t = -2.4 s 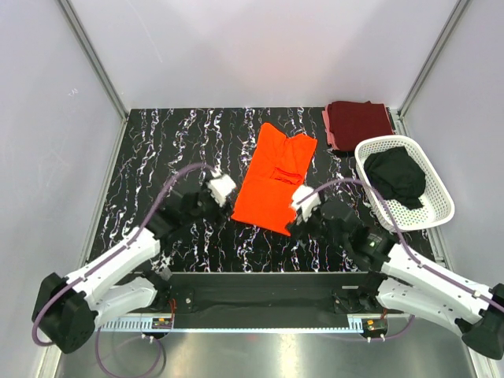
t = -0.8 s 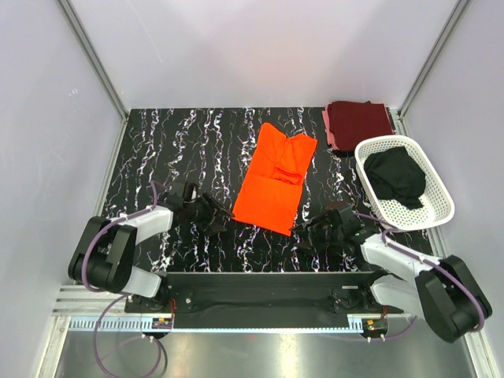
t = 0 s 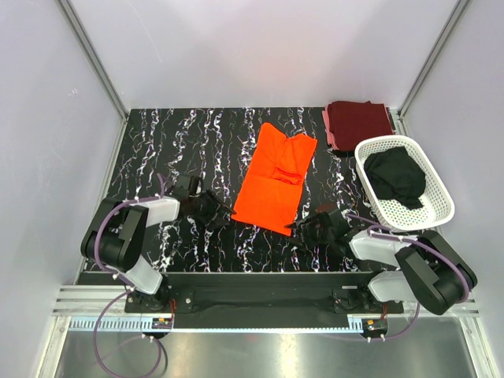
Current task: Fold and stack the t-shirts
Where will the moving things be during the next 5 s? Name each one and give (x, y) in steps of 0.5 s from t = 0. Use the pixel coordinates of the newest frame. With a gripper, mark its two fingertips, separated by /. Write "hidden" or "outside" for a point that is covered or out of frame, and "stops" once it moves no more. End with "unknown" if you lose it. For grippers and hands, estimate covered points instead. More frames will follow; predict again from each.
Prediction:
orange t-shirt: (274, 180) (274, 180) (274, 180) (268, 186) (264, 186) (263, 181) (264, 172) (263, 163) (263, 156) (263, 156) (264, 163)
robot's left gripper: (228, 222)/(235, 213) (231, 219)/(237, 210) (232, 218)/(236, 213) (232, 220)/(232, 220) (222, 236)/(222, 236) (227, 196)/(227, 196) (239, 142)/(239, 142) (234, 130)/(241, 123) (226, 127)/(236, 122) (228, 158)/(238, 154) (237, 178)/(240, 176)
robot's right gripper: (286, 227)/(289, 239) (290, 226)/(292, 236) (287, 225)/(289, 234) (284, 234)/(284, 234) (289, 239)/(289, 239) (295, 207)/(295, 207) (296, 153)/(296, 153) (294, 137)/(295, 140) (299, 130)/(306, 140) (283, 167)/(295, 177) (285, 181)/(285, 181)

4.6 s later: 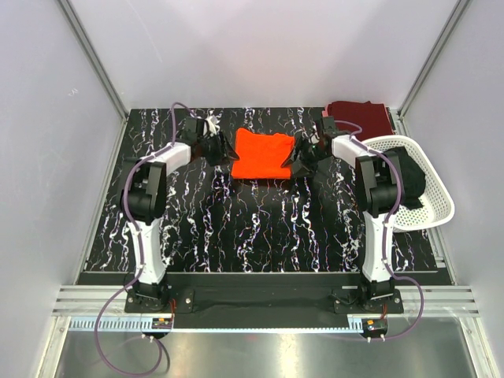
orange t-shirt: (263, 156) (264, 165) (267, 204) (268, 209) (268, 209) (268, 209) (268, 205) (268, 192) (269, 186) stops
robot's left gripper: (230, 162)/(239, 158) (238, 183)/(240, 182) (227, 223)/(236, 219) (236, 179)/(246, 177) (243, 183)/(251, 181) (247, 183)/(250, 183) (249, 173)/(249, 173) (253, 160)/(255, 160) (238, 141)/(248, 139) (248, 185)/(248, 185) (249, 188)/(249, 188)
robot's right gripper: (282, 167)/(294, 176) (285, 183)/(285, 183) (289, 219)/(300, 226) (293, 192)/(305, 198) (297, 192)/(306, 197) (299, 192)/(301, 193) (301, 187)/(301, 187) (302, 178)/(302, 178) (309, 167)/(315, 170) (269, 197)/(269, 197) (283, 218)/(283, 218)

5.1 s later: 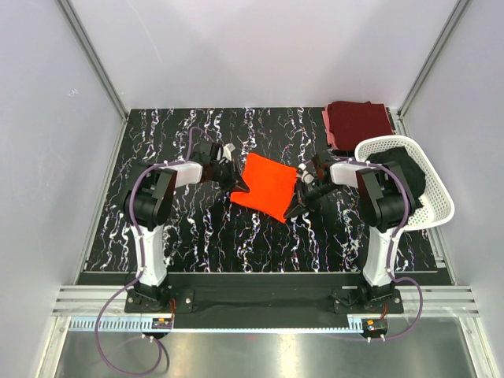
robot's left gripper: (249, 189)/(249, 189) (248, 182)/(248, 182) (239, 197)/(239, 197) (256, 193)/(269, 198) (276, 207)/(290, 216) (275, 203)/(287, 211) (268, 194)/(287, 201) (277, 224)/(288, 207) (276, 202)/(293, 191) (275, 194)/(293, 201) (276, 191)/(291, 200)
robot's right gripper: (285, 216)/(285, 216) (257, 198)/(257, 198) (282, 206)/(282, 206) (309, 189)/(320, 196) (333, 194)/(347, 205) (330, 200)/(344, 211) (328, 205)/(342, 216) (327, 198)/(341, 209) (322, 191)/(335, 203) (330, 179)/(343, 191) (333, 186)/(346, 199)

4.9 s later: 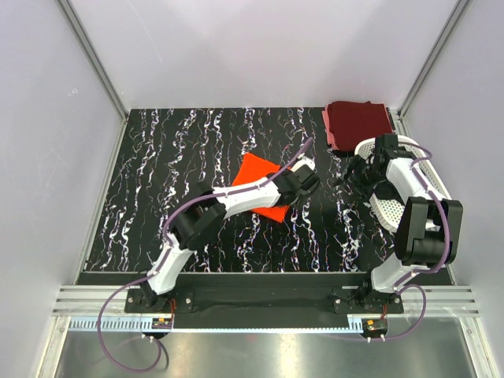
orange t-shirt: (266, 187) (266, 187) (266, 187) (265, 187) (264, 187) (264, 187) (274, 180) (297, 159) (324, 134) (334, 125) (337, 122)
robot's left gripper: (276, 191)/(292, 199) (279, 189)/(295, 198) (282, 194)/(291, 200) (284, 198)/(285, 198) (284, 192)/(285, 192) (286, 193)/(286, 193) (282, 189)/(288, 192) (241, 176)/(252, 178) (231, 192)/(242, 194) (216, 195)/(228, 197) (215, 194)/(227, 197)
robot's right gripper: (333, 186)/(347, 199) (332, 190)/(345, 202) (331, 189)/(343, 201) (318, 178)/(329, 192) (302, 179)/(312, 194) (289, 179)/(300, 193) (288, 184)/(288, 184) (311, 144)/(311, 144) (328, 116)/(328, 116) (338, 106)/(338, 106) (341, 103)/(341, 103)

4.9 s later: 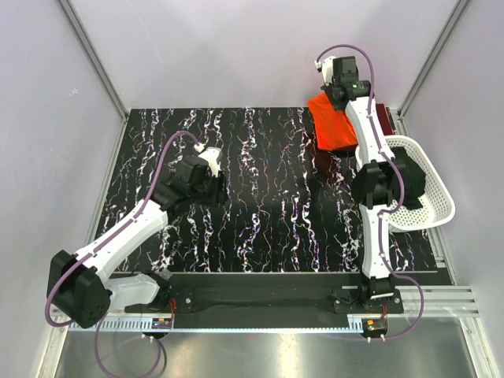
orange t-shirt: (337, 122) (339, 119) (344, 120) (351, 121) (353, 121) (354, 121) (357, 121) stops
robot's left gripper: (215, 194)/(227, 197) (216, 194)/(228, 197) (216, 194)/(228, 197) (213, 196)/(225, 198) (212, 196)/(224, 198) (212, 194)/(224, 196) (214, 193)/(226, 194) (215, 190)/(227, 192) (216, 181)/(229, 182) (221, 199)/(233, 198) (228, 214)/(227, 212)
robot's right gripper: (341, 103)/(341, 103) (347, 98)/(347, 98) (352, 99)/(352, 99) (359, 103)/(359, 103) (365, 100)/(365, 100) (368, 103)/(368, 103) (373, 110)/(373, 110) (381, 101)/(397, 99) (376, 82)/(395, 83) (301, 150)/(317, 155) (314, 213)/(316, 219)

